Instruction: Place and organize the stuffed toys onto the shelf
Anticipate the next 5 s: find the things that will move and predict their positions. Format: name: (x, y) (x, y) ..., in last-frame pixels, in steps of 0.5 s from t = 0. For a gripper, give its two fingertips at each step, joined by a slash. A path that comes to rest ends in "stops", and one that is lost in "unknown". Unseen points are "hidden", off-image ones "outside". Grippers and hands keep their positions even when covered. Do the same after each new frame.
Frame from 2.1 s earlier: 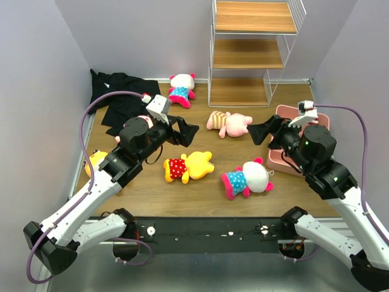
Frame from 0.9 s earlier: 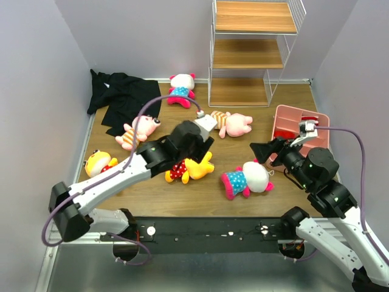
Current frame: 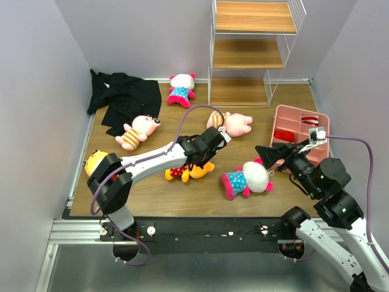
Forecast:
yellow frog plush in red dotted outfit: (190, 167) (202, 129) (218, 134) (225, 136) (228, 139) (230, 143) (229, 155) (215, 144) (217, 112) (230, 83) (254, 57)
robot's left gripper: (200, 160)/(200, 160) (203, 127)/(203, 127) (210, 126)/(210, 126) (211, 120)/(211, 120) (212, 125)/(212, 125) (214, 129)/(214, 129) (217, 127)/(211, 132) (195, 99)/(203, 105) (170, 101)/(188, 106) (150, 104)/(171, 105) (148, 120)/(170, 120)
robot's right gripper: (257, 145)/(272, 142) (247, 148)/(259, 142) (239, 155)/(240, 148) (234, 154)/(233, 148) (231, 157)/(231, 146) (228, 157)/(227, 146) (232, 155)/(232, 155) (246, 137)/(246, 137) (243, 126)/(243, 126) (254, 95)/(254, 95) (268, 79)/(268, 79)

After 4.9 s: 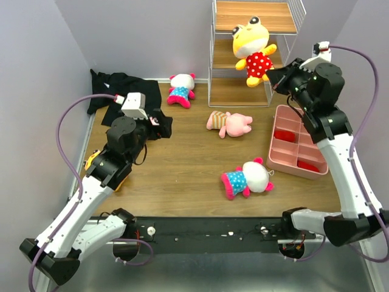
yellow frog plush in red dotted outfit: (253, 52) (257, 72) (256, 60) (265, 44) (263, 46) stops
yellow frog plush in red dotted outfit: (104, 169) (104, 169) (104, 169) (104, 169) (104, 169) (104, 169) (104, 169) (104, 169) (104, 166) (107, 152) (158, 133)
robot's left gripper: (149, 117)/(171, 118) (148, 119)/(170, 120) (150, 119)/(172, 120) (151, 119)/(172, 120) (151, 119)/(172, 120) (151, 119)/(172, 120) (140, 127)/(161, 120) (119, 163)/(131, 145) (117, 183)/(123, 167) (122, 162)/(122, 162) (163, 154)/(163, 154)
robot's right gripper: (269, 72)/(269, 72) (268, 82)/(268, 82) (266, 70)/(266, 70) (273, 52)/(273, 52) (271, 55)/(271, 55) (272, 52)/(276, 57) (274, 72)/(279, 78) (259, 121)/(266, 126) (257, 127)/(263, 130) (255, 129)/(262, 131) (240, 138)/(247, 138)

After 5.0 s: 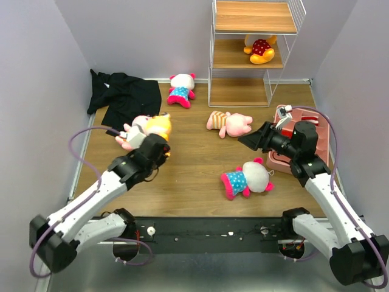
yellow frog plush in red dotted outfit: (158, 133) (189, 144) (195, 146) (196, 146) (194, 146) (193, 144) (206, 139) (232, 105) (232, 82) (229, 61) (233, 52)
robot's left gripper: (163, 154)/(163, 154) (186, 160)/(191, 158) (191, 137)/(209, 131) (158, 118)/(177, 113) (149, 118)/(169, 114) stops
robot's right gripper: (240, 138)/(247, 138) (238, 141)/(245, 142) (226, 149)/(234, 150) (209, 160)/(217, 163) (195, 159)/(203, 163) (198, 160)/(198, 160) (206, 142)/(206, 142) (230, 113)/(230, 113) (237, 86)/(237, 86) (232, 71)/(232, 71) (237, 62)/(237, 62)

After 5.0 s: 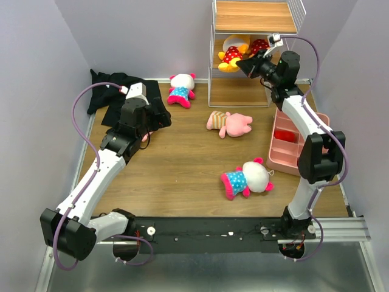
white and pink panda plush in blue outfit: (247, 179) (247, 179) (247, 179) (247, 179) (247, 179) (247, 179) (242, 177) (230, 172) (217, 167) (210, 161) (209, 145)
robot's left gripper: (149, 118)/(169, 114) (151, 119)/(171, 114) (152, 119)/(171, 114) (152, 119)/(171, 114) (151, 119)/(170, 114) (150, 119)/(170, 114) (151, 119)/(171, 115) (163, 120)/(180, 118) (198, 130)/(210, 139) (210, 143)/(210, 143) (200, 124)/(200, 124)
robot's right gripper: (237, 62)/(237, 62) (234, 61)/(234, 61) (236, 56)/(238, 55) (240, 60)/(245, 61) (248, 109)/(253, 114) (257, 154)/(263, 162) (252, 169)/(254, 171) (238, 158)/(238, 158) (224, 156)/(224, 156) (222, 151)/(222, 149) (220, 148)/(226, 143)

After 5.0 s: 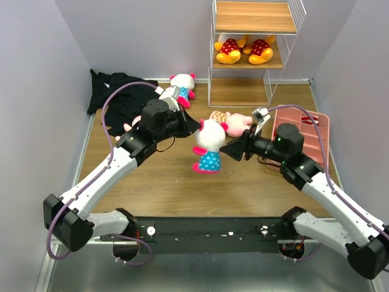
white and pink panda plush in blue outfit: (209, 145) (169, 125) (190, 136) (188, 147) (189, 147) (198, 147) (218, 143) (213, 163) (210, 167) (209, 172) (207, 175)
robot's left gripper: (200, 124)/(200, 124) (182, 91)/(182, 91) (167, 106)/(174, 102) (175, 133)/(191, 135) (189, 143)/(200, 149) (208, 135)/(208, 135) (214, 134)/(214, 134) (204, 157)/(204, 157) (204, 161)/(204, 161) (202, 167)/(202, 167) (202, 171)/(202, 171)
robot's right gripper: (220, 148)/(226, 143) (188, 148)/(204, 135) (199, 140)/(216, 130) (222, 150)/(238, 144) (234, 153)/(249, 148) (229, 158)/(242, 149) (231, 166)/(240, 149) (233, 164)/(242, 146) (223, 159)/(233, 141) (223, 165)/(234, 142) (218, 170)/(225, 148)

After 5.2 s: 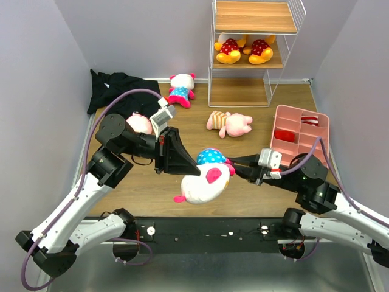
white and pink panda plush in blue outfit: (207, 176) (200, 154) (208, 91) (229, 33) (239, 18) (247, 6) (247, 4) stops
robot's left gripper: (202, 172)/(202, 172) (195, 114)/(200, 121) (139, 94)/(161, 89) (139, 119)/(160, 116) (142, 117)/(163, 115) (144, 118)/(165, 116) (147, 119)/(167, 117) (148, 119)/(168, 118) (147, 119)/(168, 117) (146, 96)/(165, 93) (164, 90)/(180, 89)
robot's right gripper: (221, 160)/(221, 159) (223, 160)/(223, 160) (235, 87)/(235, 87) (260, 34)/(260, 34) (259, 18)/(259, 18) (252, 16)/(252, 16) (249, 17)/(249, 17) (248, 15)/(249, 22) (258, 8)/(260, 13) (260, 64)/(269, 70) (254, 106)/(265, 110)

